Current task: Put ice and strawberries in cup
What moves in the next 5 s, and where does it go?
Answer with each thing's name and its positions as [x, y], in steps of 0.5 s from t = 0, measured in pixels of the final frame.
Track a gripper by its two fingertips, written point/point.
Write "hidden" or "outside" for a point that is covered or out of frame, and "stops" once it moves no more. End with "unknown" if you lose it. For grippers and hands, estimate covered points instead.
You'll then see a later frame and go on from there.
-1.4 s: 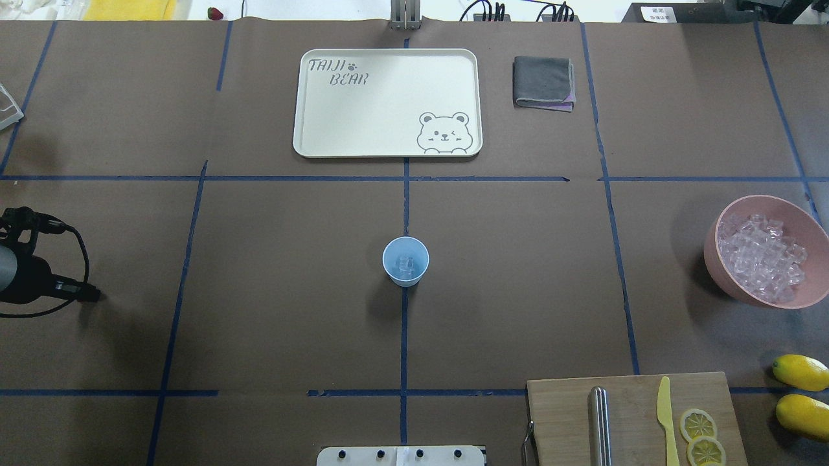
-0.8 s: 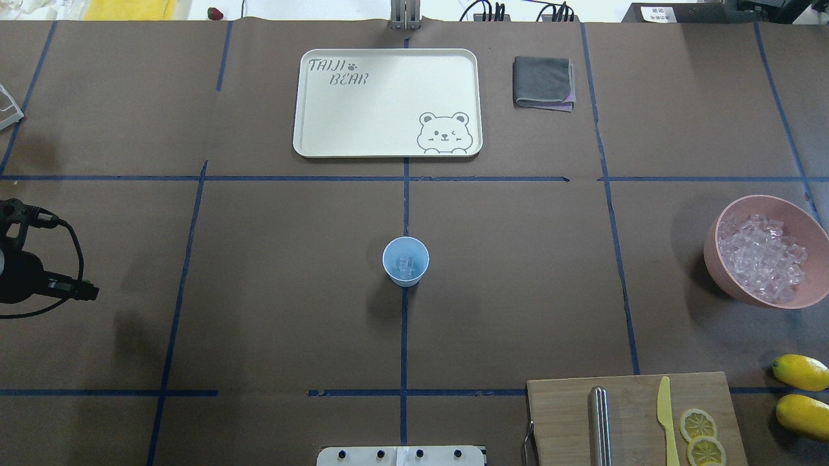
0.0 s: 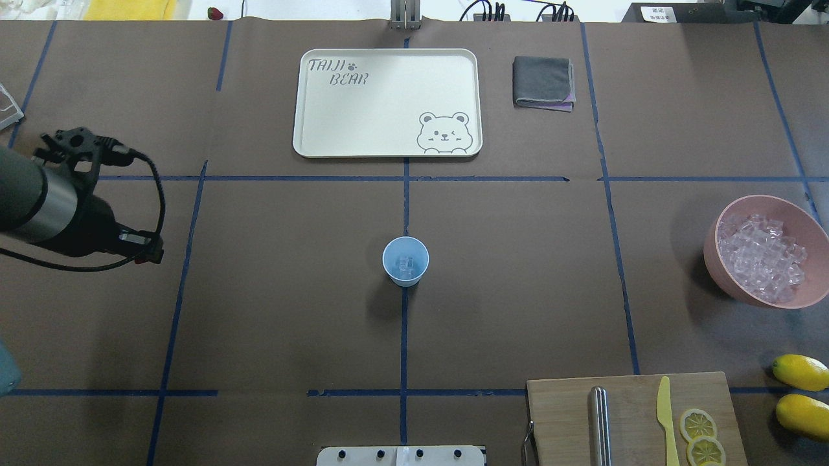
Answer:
red strawberry: hidden [236, 249] [377, 228] [404, 236] [405, 242] [403, 260] stops
robot's left gripper: [145, 250]/[165, 254] [256, 249]/[278, 251] [370, 230]/[391, 230] [398, 238]/[418, 238] [399, 242]/[420, 241] [387, 242]/[432, 241] [376, 241]/[432, 241] [282, 224]/[337, 235] [139, 171]/[192, 192] outside/[29, 185] outside

